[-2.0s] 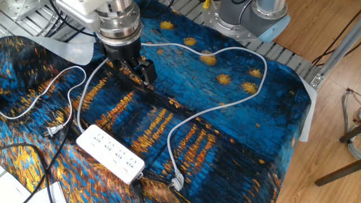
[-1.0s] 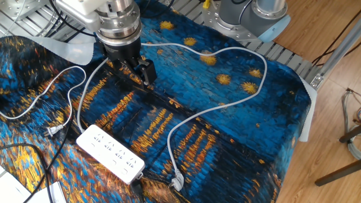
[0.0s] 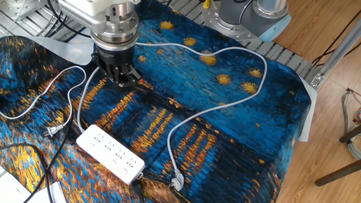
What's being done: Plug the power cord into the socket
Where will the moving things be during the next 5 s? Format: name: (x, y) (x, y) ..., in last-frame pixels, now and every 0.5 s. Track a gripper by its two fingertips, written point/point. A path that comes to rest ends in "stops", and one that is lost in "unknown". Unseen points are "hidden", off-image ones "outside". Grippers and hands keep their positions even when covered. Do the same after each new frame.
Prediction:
gripper: (119, 88)/(119, 88) (119, 89)/(119, 89) (125, 89)/(125, 89) (128, 89)/(127, 88) (129, 90)/(129, 89) (132, 91)/(131, 91) (131, 92)/(131, 92) (129, 95)/(127, 94) (118, 102)/(116, 101) (92, 112)/(89, 111) (96, 112)/(91, 110)

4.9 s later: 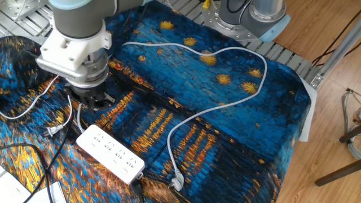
gripper: (96, 111)/(91, 110) (86, 116)/(77, 114) (61, 129)/(49, 127) (47, 134)/(34, 133) (52, 131)/(38, 129) (61, 126)/(48, 124) (58, 126)/(45, 124) (58, 129)/(45, 126) (59, 133)/(47, 129) (58, 135)/(46, 130) (57, 130)/(45, 126)

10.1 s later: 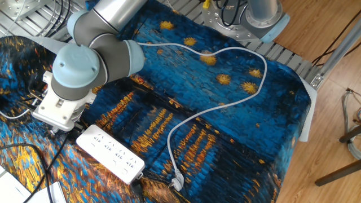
white two-prong power cord plug: (56, 128) (55, 129) (54, 130) (53, 130) (53, 130) (53, 130) (52, 131) (48, 131) (43, 129) (37, 126) (36, 125)
gripper: (63, 133)/(52, 128) (59, 132)/(48, 128) (57, 133)/(45, 129) (60, 132)/(48, 128) (60, 133)/(49, 129) (61, 135)/(50, 130) (58, 136)/(47, 131) (53, 136)/(43, 132) (48, 133)/(38, 129) (41, 128)/(33, 126) (41, 126)/(33, 124)

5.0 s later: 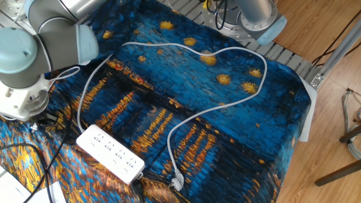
white two-prong power cord plug: (36, 125) (35, 125) (35, 126) (36, 126) (35, 126) (35, 125) (41, 119) (55, 116) (71, 115) (80, 115) (78, 118)
gripper: (41, 126)/(33, 124) (41, 127)/(32, 124) (41, 127)/(33, 125) (42, 128)/(34, 125) (38, 126)/(37, 125) (38, 125)/(38, 125) (43, 118)/(42, 118) (56, 115)/(56, 115) (76, 112)/(76, 112) (87, 111)/(87, 111) (87, 117)/(87, 117)

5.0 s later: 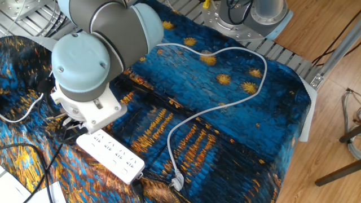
white two-prong power cord plug: (78, 118) (75, 120) (76, 123) (82, 129) (88, 133) (93, 134) (97, 134) (98, 135) (98, 136) stops
gripper: (87, 117)/(86, 118) (79, 120)/(79, 121) (81, 125)/(81, 125) (81, 131)/(81, 131) (84, 132)/(83, 133) (91, 130)/(90, 130) (91, 131)/(91, 131) (91, 132)/(91, 132) (93, 132)/(93, 132) stops

